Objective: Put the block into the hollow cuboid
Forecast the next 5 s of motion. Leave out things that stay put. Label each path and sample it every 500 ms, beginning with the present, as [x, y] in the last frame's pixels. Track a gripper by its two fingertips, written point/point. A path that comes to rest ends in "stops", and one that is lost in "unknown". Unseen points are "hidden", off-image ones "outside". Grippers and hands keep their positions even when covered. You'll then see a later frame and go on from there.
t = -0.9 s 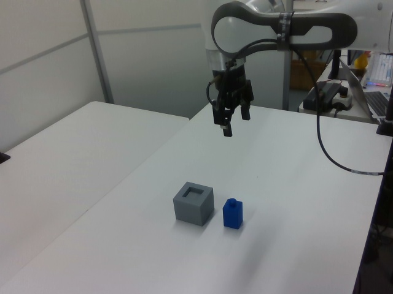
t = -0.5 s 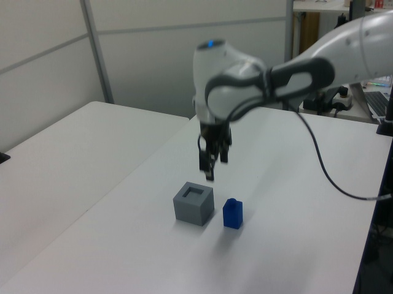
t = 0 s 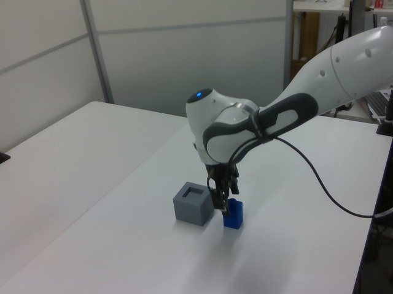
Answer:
blue block: [233, 214] [233, 214] [226, 198] [204, 173] [194, 179] [190, 182] [194, 183] [197, 186] stops
gripper: [235, 194]/[227, 214] [241, 205]/[234, 221] [236, 190]/[230, 201] [210, 168]/[204, 177] [198, 176]/[191, 185] [197, 177]/[190, 186] [203, 179]/[196, 188] [206, 176]/[196, 190] [216, 129]/[200, 145] [251, 113]/[234, 129] [247, 119]/[231, 135]

